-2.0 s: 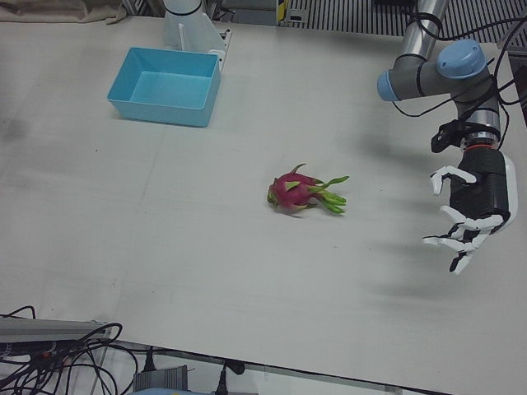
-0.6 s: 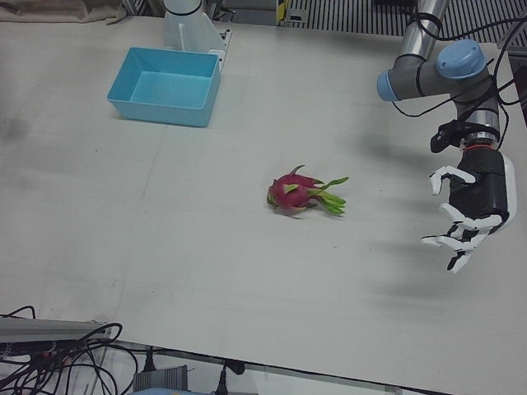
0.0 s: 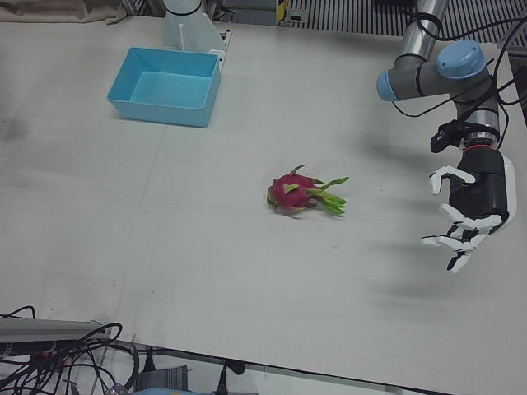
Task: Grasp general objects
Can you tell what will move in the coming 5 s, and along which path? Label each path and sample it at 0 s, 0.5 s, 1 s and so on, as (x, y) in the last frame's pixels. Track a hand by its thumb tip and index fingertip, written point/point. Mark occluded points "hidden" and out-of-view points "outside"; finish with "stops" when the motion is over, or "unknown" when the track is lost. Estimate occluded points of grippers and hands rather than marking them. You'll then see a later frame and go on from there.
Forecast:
five-fingered robot hand: (436, 193)/(441, 207) (436, 193)/(441, 211) (436, 193)/(440, 215) (436, 193)/(439, 216) (435, 193)/(439, 216) (435, 192)/(438, 215) (433, 186)/(436, 212) (432, 179)/(435, 207) (432, 167)/(440, 182) (433, 156)/(445, 158) (435, 152)/(445, 156)

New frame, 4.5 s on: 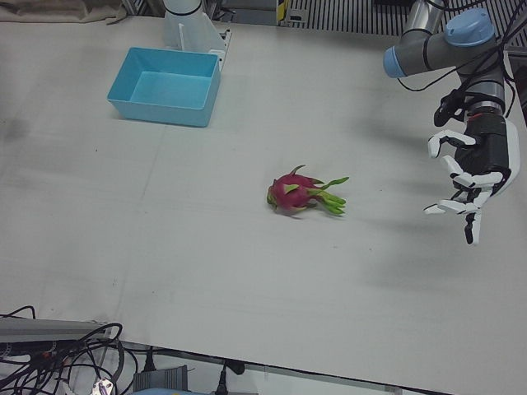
five-fingered robot hand: (433, 156)/(445, 158) (435, 152)/(445, 157) (438, 148)/(445, 155) (438, 147)/(445, 154) (437, 146)/(445, 153) (437, 146)/(445, 153) (437, 148)/(444, 155) (436, 149)/(444, 157) (436, 150)/(441, 159) (435, 150)/(439, 160) (427, 148)/(431, 162)

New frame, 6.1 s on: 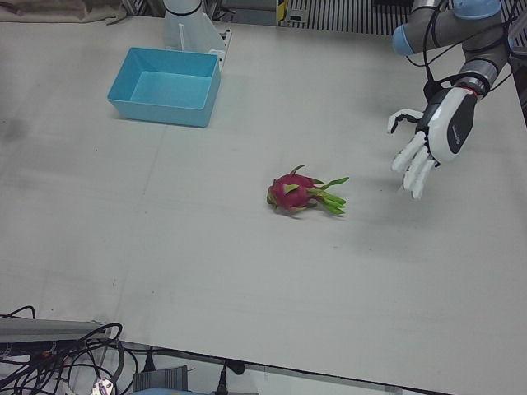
five-fingered robot hand: (390, 132)/(394, 168) (361, 141)/(343, 170) (332, 150)/(292, 173) (320, 157)/(281, 179) (309, 164)/(272, 186) (298, 167)/(263, 191) (287, 170)/(253, 195) (288, 172)/(254, 201) (293, 175)/(260, 206) (297, 178)/(261, 205) (299, 173)/(266, 194)

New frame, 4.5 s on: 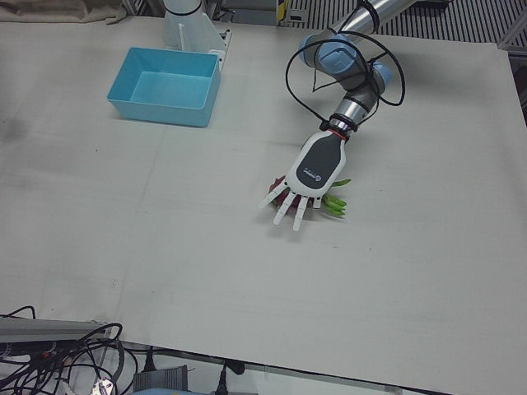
pink dragon fruit: (301, 192) (304, 185) (307, 179) (309, 166) (310, 142) (311, 118) (298, 93) (281, 69) (263, 44) (247, 33) (231, 28)
five-fingered robot hand: (296, 178)/(260, 206) (299, 173)/(266, 195) (301, 168)/(272, 184) (305, 156)/(279, 165) (311, 130)/(289, 133) (318, 104)/(298, 100) (308, 81)/(289, 71) (291, 58)/(273, 45) (273, 35)/(257, 18) (258, 27)/(243, 10) (242, 22)/(227, 6)

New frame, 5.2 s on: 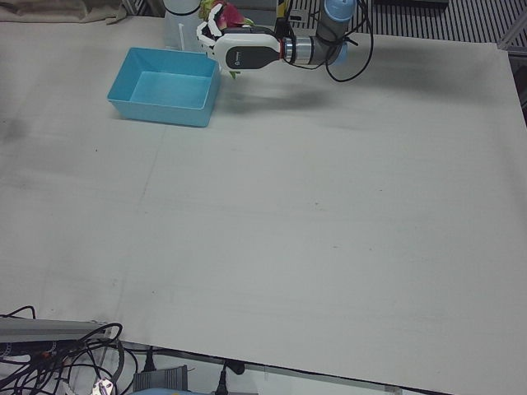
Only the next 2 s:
pink dragon fruit: (226, 26) (210, 22) (194, 18) (176, 26) (147, 89)
five-fingered robot hand: (236, 21)/(221, 5) (223, 15)/(208, 4) (211, 9)/(195, 3) (200, 4)/(183, 3) (197, 4)/(173, 5)

